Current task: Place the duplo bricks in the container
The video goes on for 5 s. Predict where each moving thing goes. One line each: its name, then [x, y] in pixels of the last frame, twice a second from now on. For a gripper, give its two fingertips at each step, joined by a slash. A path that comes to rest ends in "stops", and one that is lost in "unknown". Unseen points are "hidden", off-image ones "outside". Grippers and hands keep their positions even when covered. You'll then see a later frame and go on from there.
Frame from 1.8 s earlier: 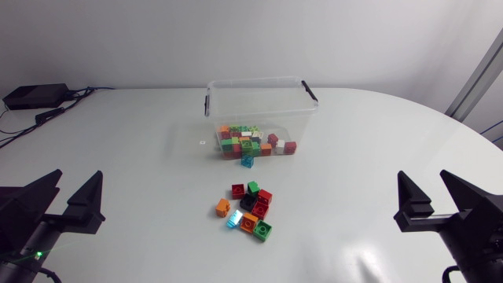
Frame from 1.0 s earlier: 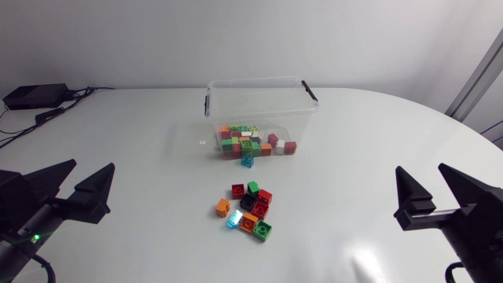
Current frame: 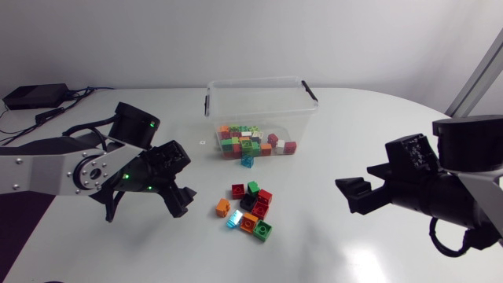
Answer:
orange duplo brick: [223, 208] [223, 208] [223, 208] [223, 210] [221, 189] [218, 161] hidden hidden hidden [239, 132] [239, 132]
green duplo brick: [263, 230] [263, 230] [263, 230] [263, 230] [263, 229] [263, 228] [274, 193] [288, 150] [278, 112] [263, 91] [259, 129]
robot's left gripper: [182, 174]/[196, 200] [207, 192]/[206, 222] [222, 198]/[215, 224] [227, 212]/[222, 225] [217, 220]/[213, 230] [218, 174]/[215, 186] [239, 106]/[242, 115] [242, 75]/[249, 82] [214, 62]/[238, 78] [202, 119]/[223, 145] [215, 182]/[220, 220]
robot's right gripper: [332, 188]/[366, 175] [311, 209]/[336, 185] [284, 235]/[302, 204] [268, 246]/[284, 214] [261, 247]/[276, 219] [261, 238]/[267, 226] [279, 201]/[286, 192] [286, 162]/[294, 154] [273, 112]/[282, 105] [259, 93]/[269, 87] [283, 91]/[309, 76]

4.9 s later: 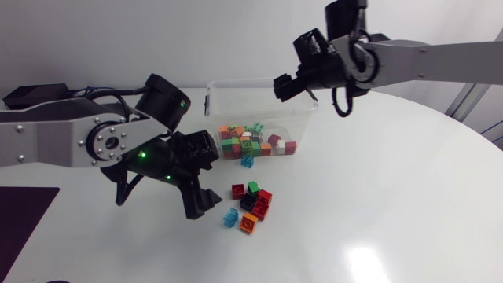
orange duplo brick: [239, 132] [239, 132] [239, 132] [239, 132] [239, 132] [239, 132] [239, 132] [239, 132] [242, 133] [252, 135] [252, 135]
green duplo brick: [257, 129] [269, 128] [278, 127] stops
translucent blue duplo brick: [231, 217] [231, 217] [230, 215] [223, 205] [216, 196] [217, 174] [222, 145] [230, 107] [234, 88] [228, 134] [228, 134]
red duplo brick: [265, 197] [265, 197] [265, 197] [265, 197] [265, 197] [266, 195] [268, 192] [276, 155] [281, 116] [276, 78] [265, 89]
robot's left gripper: [211, 172]/[220, 207] [233, 203]/[224, 242] [239, 208]/[227, 239] [229, 221]/[224, 233] [218, 206]/[214, 218] [211, 183]/[207, 196] [223, 145]/[222, 158] [235, 89]/[240, 97] [230, 71]/[243, 82] [207, 47]/[233, 66] [210, 117]/[230, 142]
robot's right gripper: [272, 91]/[296, 79] [309, 162]/[334, 138] [294, 210]/[313, 180] [284, 215]/[300, 188] [264, 209]/[278, 184] [260, 203]/[274, 181] [266, 203]/[271, 194] [274, 185]/[278, 179] [277, 129]/[283, 124] [269, 86]/[276, 82] [256, 94]/[268, 88]

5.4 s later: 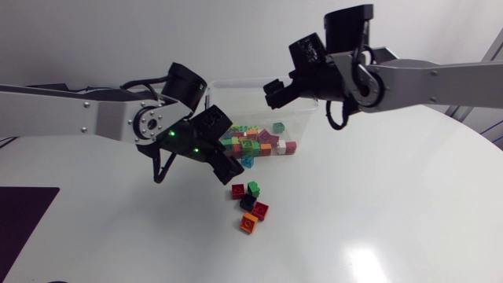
translucent blue duplo brick: [248, 160] [248, 160] [248, 160] hidden hidden hidden [246, 72] hidden [245, 124] [252, 125] [252, 125]
green duplo brick: [253, 189] [257, 187] [260, 186] [260, 186] [260, 186] [260, 186] [260, 186] [262, 184] [275, 159] [286, 106] [279, 102]
robot's left gripper: [224, 153]/[243, 176] [231, 173]/[251, 189] [232, 158]/[255, 171] [237, 157]/[258, 168] [245, 167]/[253, 171] [253, 112]/[263, 117] [241, 84]/[250, 88] [242, 79]/[250, 83] [214, 81]/[237, 96] [211, 142]/[225, 168] [221, 175]/[227, 204]
robot's right gripper: [262, 94]/[290, 80] [299, 130]/[330, 116] [303, 144]/[334, 129] [304, 156]/[334, 140] [296, 162]/[324, 145] [266, 208]/[278, 179] [259, 202]/[267, 178] [256, 195]/[259, 184] [269, 169]/[272, 160] [277, 107]/[283, 100] [267, 89]/[277, 82]

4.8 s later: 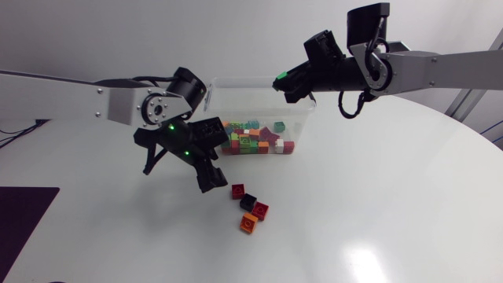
green duplo brick: [281, 79] [277, 136] stops
red duplo brick: [238, 191] [238, 191] [238, 191] [236, 187] [234, 184] [237, 137] [241, 93] [244, 87] [241, 113] [238, 128] [237, 127]
red duplo brick: [260, 210] [260, 210] [260, 210] [260, 210] [260, 210] [260, 207] [266, 194] [276, 159] [275, 109] [264, 99] [248, 128]
robot's left gripper: [217, 162]/[226, 190] [224, 182]/[226, 211] [234, 176]/[234, 203] [238, 183]/[238, 196] [232, 189]/[232, 198] [226, 150]/[227, 161] [239, 93]/[245, 101] [232, 81]/[247, 92] [204, 49]/[233, 67] [199, 56]/[229, 78] [222, 141]/[235, 174]
robot's right gripper: [272, 88]/[279, 82] [272, 94]/[293, 80] [292, 186]/[309, 159] [276, 230]/[287, 199] [262, 228]/[274, 200] [258, 225]/[264, 209] [263, 205]/[267, 195] [277, 166]/[283, 157] [275, 106]/[283, 99] [262, 88]/[271, 83] [270, 95]/[293, 81]

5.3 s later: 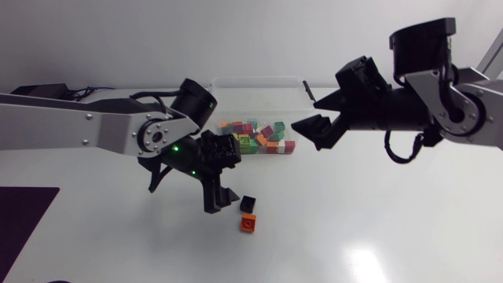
black duplo brick: [248, 204] [248, 204] [248, 203] [242, 196] [228, 179] [216, 150] [213, 123] [226, 86] [232, 106] [237, 121] [238, 122]
orange duplo brick: [248, 223] [250, 222] [251, 221] [251, 221] [251, 221] [251, 222] [251, 219] [264, 179] [270, 119] [273, 79] [262, 119]
robot's left gripper: [233, 169]/[237, 204] [243, 194]/[240, 226] [251, 190]/[247, 215] [246, 202]/[244, 212] [228, 187]/[226, 198] [215, 150]/[214, 163] [211, 125]/[212, 139] [230, 82]/[235, 92] [229, 67]/[243, 78] [204, 44]/[233, 58] [170, 22]/[207, 37]
robot's right gripper: [288, 130]/[312, 110] [295, 206]/[312, 177] [291, 227]/[305, 194] [270, 240]/[281, 206] [254, 229]/[266, 211] [249, 230]/[258, 219] [249, 232]/[253, 228] [268, 186]/[272, 181] [277, 112]/[283, 108] [269, 77]/[276, 73] [258, 91]/[274, 83]

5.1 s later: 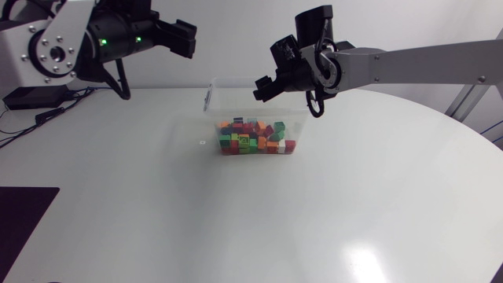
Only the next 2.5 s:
robot's left gripper: [159, 20]/[199, 35] [104, 30]/[150, 45] [62, 55]/[114, 69] [38, 91]/[93, 104] [44, 138]/[95, 145] [66, 175]/[109, 178]
robot's right gripper: [257, 91]/[277, 80] [304, 61]/[340, 44] [383, 71]/[433, 55] [418, 116]/[476, 100] [408, 151]/[462, 143] [392, 176]/[436, 175]

